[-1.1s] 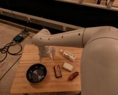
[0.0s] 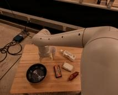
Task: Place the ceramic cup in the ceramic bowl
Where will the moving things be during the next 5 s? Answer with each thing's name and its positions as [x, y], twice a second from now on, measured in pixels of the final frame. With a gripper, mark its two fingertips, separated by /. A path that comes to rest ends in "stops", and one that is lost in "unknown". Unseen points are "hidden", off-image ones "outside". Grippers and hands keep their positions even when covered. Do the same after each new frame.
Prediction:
translucent white cup: [52, 52] [52, 52] [52, 52] [52, 52] [52, 52] [52, 52] [52, 52] [52, 52] [50, 52] [46, 54] [40, 60]
robot's right gripper: [41, 63]/[53, 61] [41, 63]/[53, 61] [41, 63]/[53, 61] [44, 59]/[55, 56] [46, 54]/[55, 51] [45, 54]/[53, 50] [46, 55]/[53, 52] [48, 54]/[50, 53] [48, 54]/[49, 54] [42, 58]/[43, 57] [36, 64]/[37, 63]

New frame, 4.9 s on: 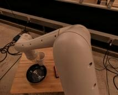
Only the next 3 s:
translucent white cup: [41, 58] [37, 65] [36, 69] [37, 70] [37, 70] stops
robot's right gripper: [37, 62]/[38, 62] [33, 69]/[34, 69] [31, 74]/[32, 73] [30, 78]/[36, 73] [28, 79]/[40, 70] [29, 79]/[40, 70] [28, 76]/[40, 68]

